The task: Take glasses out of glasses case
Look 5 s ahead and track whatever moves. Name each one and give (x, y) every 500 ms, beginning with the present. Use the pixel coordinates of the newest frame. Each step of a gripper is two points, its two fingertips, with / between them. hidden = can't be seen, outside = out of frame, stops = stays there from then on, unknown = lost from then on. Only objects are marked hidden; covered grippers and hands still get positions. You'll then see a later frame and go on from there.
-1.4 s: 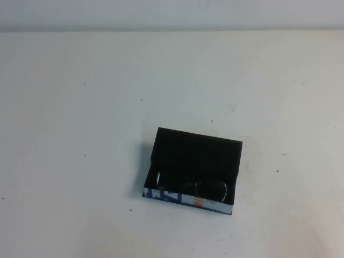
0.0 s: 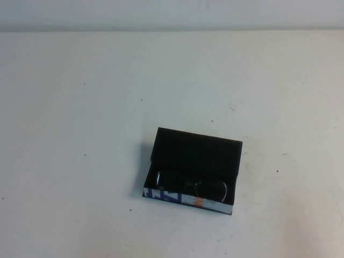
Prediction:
black-lined printed glasses case: (193, 170) (193, 170) (193, 170) (193, 170) (193, 170) (193, 170) (193, 170) (193, 170) (195, 177) stops
robot's right gripper: outside outside outside outside outside (311, 72)/(311, 72) (283, 65)/(285, 63) (243, 141)/(245, 138) (194, 158)/(201, 146) (191, 177)/(199, 165) (190, 183)/(197, 171)

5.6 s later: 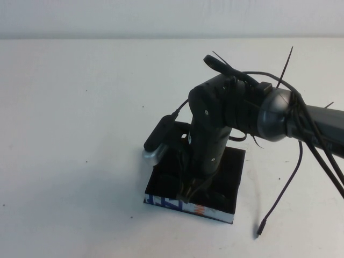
black-framed glasses: (193, 191) (197, 181) (212, 160) (241, 144) (285, 157) (305, 184) (307, 191) (305, 201) stops
black-lined printed glasses case: (195, 178) (196, 177) (197, 175) (196, 171) stops
robot's right gripper: (194, 178)/(195, 177) (196, 173)/(197, 172) (211, 142)/(212, 141) (243, 126)/(244, 126) (299, 150)/(300, 150) (329, 176)/(330, 177) (326, 185)/(327, 185) (322, 176)/(334, 179) outside outside outside

